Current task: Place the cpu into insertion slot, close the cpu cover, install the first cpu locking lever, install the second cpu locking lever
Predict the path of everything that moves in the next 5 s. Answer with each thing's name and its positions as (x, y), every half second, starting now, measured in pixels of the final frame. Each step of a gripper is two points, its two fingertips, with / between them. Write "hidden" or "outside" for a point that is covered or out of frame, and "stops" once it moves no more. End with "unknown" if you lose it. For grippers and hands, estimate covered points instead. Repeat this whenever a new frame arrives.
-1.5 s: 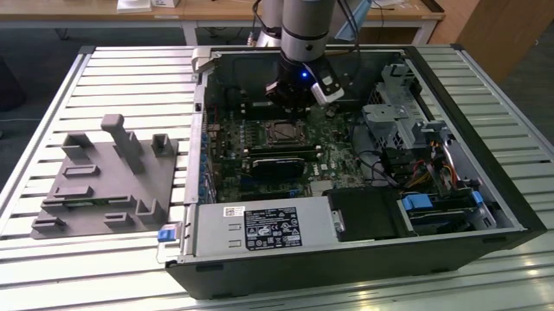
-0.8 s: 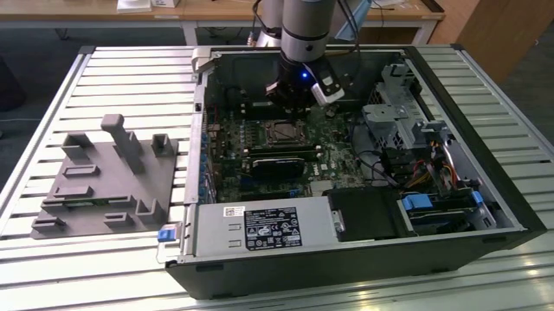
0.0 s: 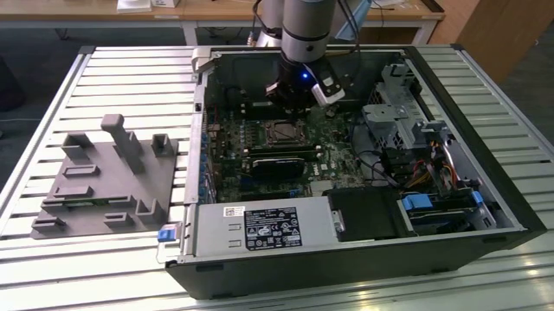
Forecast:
gripper: (293, 123)/(292, 123) (292, 120)/(291, 120) (293, 117)/(292, 117) (293, 118)/(292, 118) (294, 122)/(293, 122) (293, 124)/(292, 124) (293, 127)/(292, 127) (294, 131)/(293, 131) stops

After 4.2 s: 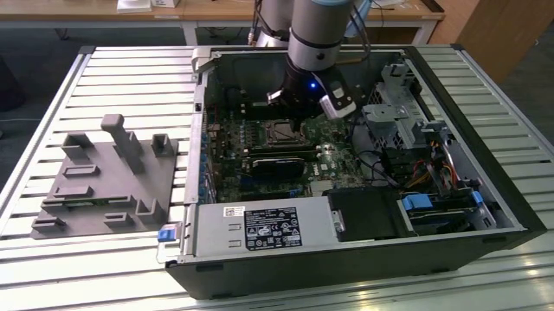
gripper: (295, 133)/(294, 133) (295, 133)/(294, 133) (296, 136)/(295, 136) (296, 139)/(295, 139) (294, 140)/(293, 141) (288, 141)/(287, 141) (283, 142)/(282, 142) (280, 142)/(279, 142) (278, 143)/(277, 143) (275, 144)/(274, 144) (275, 146)/(274, 147)

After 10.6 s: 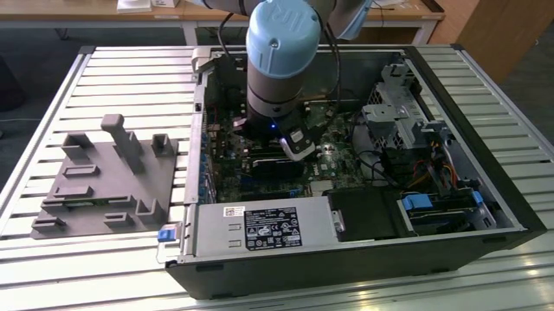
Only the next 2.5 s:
gripper: (265, 147)/(264, 147) (265, 145)/(264, 145) (265, 142)/(264, 142) (266, 139)/(264, 139) (266, 137)/(265, 137) (266, 135)/(265, 135)

